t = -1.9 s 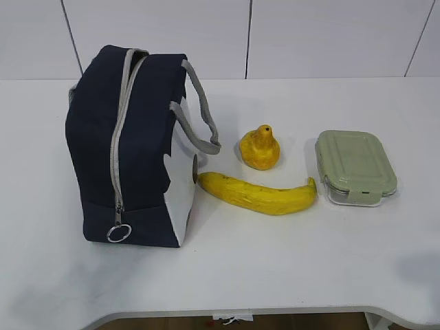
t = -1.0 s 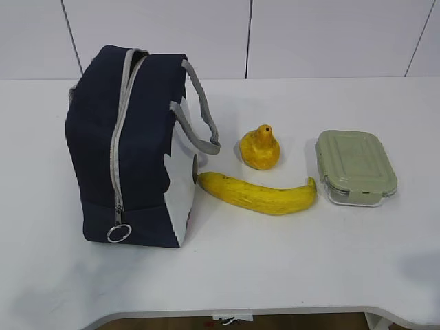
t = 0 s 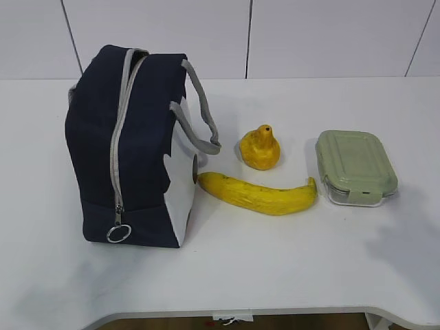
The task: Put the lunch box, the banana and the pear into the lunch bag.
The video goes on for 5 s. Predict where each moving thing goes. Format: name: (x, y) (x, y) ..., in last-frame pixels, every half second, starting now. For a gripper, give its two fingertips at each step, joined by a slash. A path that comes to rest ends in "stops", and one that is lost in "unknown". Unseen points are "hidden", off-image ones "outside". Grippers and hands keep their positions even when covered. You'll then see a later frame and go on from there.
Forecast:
robot's right gripper: outside outside outside outside outside (430, 143)/outside (419, 144)/outside (397, 153)/(415, 174) (383, 157)/(399, 177) (365, 163)/(380, 182) (353, 159)/(368, 179)

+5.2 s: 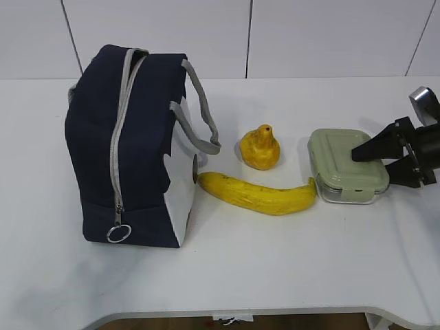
lunch box with green lid: (349, 166) (349, 166) (350, 167) (351, 167) (362, 126) (364, 86) (327, 60) (266, 44) (215, 29) (171, 28) (150, 60)
robot's left gripper: outside outside outside outside outside outside outside outside/(3, 125) (45, 106)/(62, 98) (73, 105)/(74, 104) (77, 89)/(77, 89)
robot's right gripper: (354, 160)/(367, 178) (355, 160)/(365, 175) (355, 160)/(364, 174) (364, 161)/(374, 174) (375, 131)/(387, 146) (389, 72)/(400, 91) (366, 48)/(375, 69) (284, 36)/(292, 60) (238, 4)/(248, 34) (196, 5)/(211, 34) (166, 51)/(183, 74)

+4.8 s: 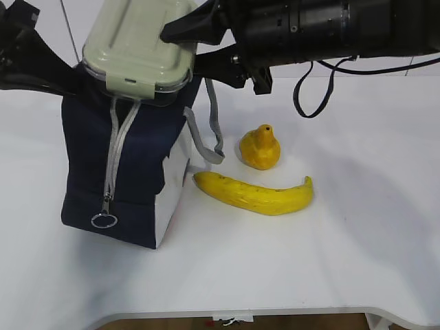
navy and white lunch bag: (124, 144) (129, 142) (126, 147) (126, 153) (128, 157) stops
lunch box with green lid: (141, 47) (166, 86) (143, 115) (131, 142) (131, 156) (130, 169) (129, 175) stops
robot's left gripper: (77, 88)/(77, 88) (76, 93)/(77, 93) (74, 101)/(74, 101) (71, 111)/(71, 111) (75, 128)/(75, 128) (73, 131)/(74, 131) (72, 133)/(72, 133) (71, 134)/(71, 134) (67, 137)/(67, 137) stops
robot's right gripper: (168, 37)/(184, 63) (186, 83)/(205, 97) (157, 112)/(177, 122) (142, 135)/(160, 146) (145, 156)/(163, 166) (139, 153)/(163, 164) (148, 135)/(174, 142) (164, 86)/(190, 86) (217, 77)/(244, 71) (271, 158)/(291, 141) (270, 184)/(283, 164)

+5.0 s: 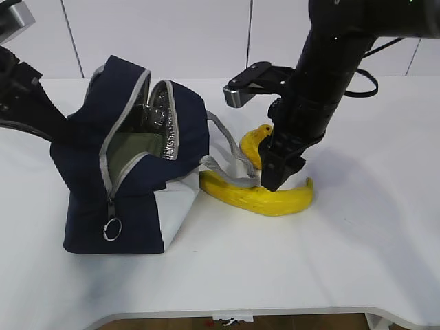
yellow banana: (256, 196) (257, 197) (258, 198) (258, 201) (260, 209) (276, 218) (306, 221) (351, 192) (350, 137) (242, 72) (181, 72)
robot's left gripper: (66, 139)/(66, 138) (66, 140)/(66, 140) (65, 140)/(65, 140) (65, 140)/(65, 140) (65, 140)/(65, 140) (65, 141)/(65, 141) (65, 141)/(65, 141) (65, 141)/(65, 141) (65, 141)/(66, 141) (75, 135)/(75, 135) (84, 126)/(84, 126)
robot's right gripper: (268, 184)/(281, 164) (261, 196)/(273, 176) (259, 209)/(272, 190) (258, 206)/(266, 194) (261, 216)/(268, 206) (257, 213)/(266, 205) (287, 219)/(301, 212) (330, 201)/(345, 192) (352, 148)/(369, 140) (224, 28)/(243, 38) (151, 31)/(164, 49)

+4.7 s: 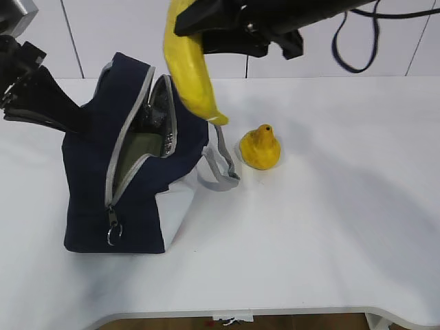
navy and white lunch bag: (129, 157) (133, 153) (136, 149) (139, 146) (139, 146) (137, 147) (134, 149) (131, 149) stops
lunch box with green lid: (129, 175) (131, 172) (134, 169) (136, 167) (136, 167) (135, 169) (133, 172) stops
yellow banana: (188, 60) (174, 82) (160, 103) (147, 120) (138, 125) (131, 129) (129, 134) (127, 136) stops
yellow pear: (260, 148) (260, 148) (260, 148) (260, 148) (260, 148) (260, 148) (260, 148) (260, 148) (260, 148) (260, 148) (265, 135)
robot's left gripper: (82, 128)/(82, 128) (85, 125)/(85, 125) (95, 111)/(95, 110) (93, 84)/(93, 84) (93, 86)/(93, 86) (87, 96)/(87, 96) (84, 101)/(84, 101) (83, 105)/(83, 105) (82, 107)/(82, 107) stops
robot's right gripper: (182, 30)/(198, 45) (148, 44)/(159, 61) (143, 97)/(154, 108) (144, 118)/(158, 127) (137, 121)/(162, 135) (171, 108)/(200, 112) (242, 89)/(274, 84) (249, 124)/(278, 116) (253, 137)/(282, 129) (254, 138)/(277, 131) (266, 137)/(279, 133)

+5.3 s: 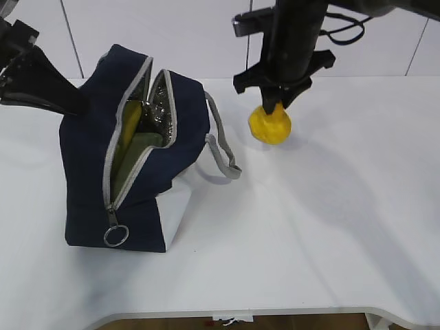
navy and white lunch bag: (129, 149) (127, 150) (126, 150) (128, 150) (129, 149) (130, 149) (130, 149) (130, 149) (133, 147) (174, 143) (216, 144)
yellow banana: (125, 136) (124, 137) (124, 137) (125, 137) (127, 137) (128, 137) (128, 137) (128, 137) (131, 138) (169, 137) hidden
yellow pear: (269, 122) (227, 64) (189, 31) (169, 79) (149, 127) (143, 142) (143, 143) (142, 143) (144, 144) (178, 140) (222, 140)
robot's left gripper: (81, 109)/(81, 109) (77, 113)/(78, 113) (77, 114)/(77, 114) (78, 114)/(78, 114) (81, 112)/(81, 112) (82, 111)/(82, 111) (82, 111)/(82, 110) (81, 110)/(82, 110) (78, 115)/(78, 115) (124, 110)/(124, 110) (192, 102)/(192, 102)
robot's right gripper: (269, 112)/(282, 108) (257, 51)/(271, 48) outside (177, 56)/(191, 60) (154, 92)/(169, 96) (150, 83)/(184, 88) (182, 86)/(216, 86) (187, 120)/(218, 119) (196, 124)/(198, 124) (226, 80)/(227, 80) (266, 78)/(267, 77)

